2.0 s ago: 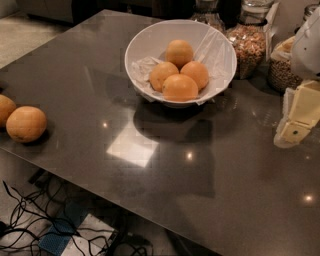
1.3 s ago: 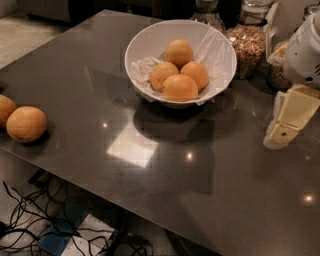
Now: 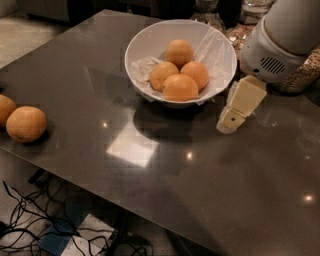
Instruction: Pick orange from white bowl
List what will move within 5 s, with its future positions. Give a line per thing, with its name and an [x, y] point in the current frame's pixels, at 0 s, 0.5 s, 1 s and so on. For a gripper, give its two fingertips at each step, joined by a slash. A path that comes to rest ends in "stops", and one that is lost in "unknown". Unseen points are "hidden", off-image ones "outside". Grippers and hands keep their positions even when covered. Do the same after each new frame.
robot gripper with yellow fingers: [224, 130]/[241, 59] [208, 125]/[240, 63] [193, 114]/[232, 61] [179, 100]/[222, 57] [165, 87]/[212, 53] [159, 85]/[206, 53] [154, 83]/[201, 53] [152, 83]/[199, 56] [150, 84]/[197, 59] [150, 84]/[197, 61] [153, 83]/[199, 62]

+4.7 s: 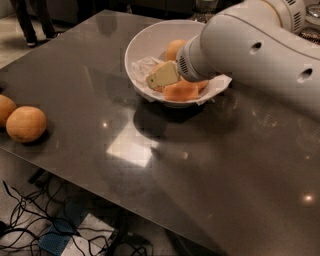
large orange: [181, 89] [181, 89] [181, 89] [181, 89] [181, 89] [181, 89] [180, 88] [181, 85] [181, 77] [183, 69] [189, 62]
robot gripper with yellow fingers: [150, 84]/[197, 61] [154, 82]/[200, 62] [158, 82]/[204, 63] [160, 88]/[206, 70] [161, 93]/[205, 76] [160, 93]/[199, 80] [159, 93]/[196, 80] [160, 91]/[196, 77] [162, 86]/[197, 67] [166, 82]/[198, 57] [175, 78]/[202, 48]

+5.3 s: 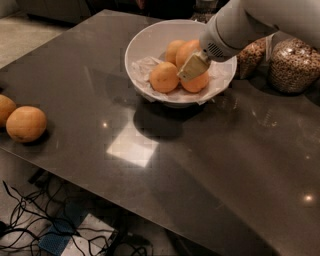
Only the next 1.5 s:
robot gripper with yellow fingers: [182, 76]/[205, 42] [182, 79]/[204, 42] [183, 82]/[203, 41] [184, 84]/[202, 41]

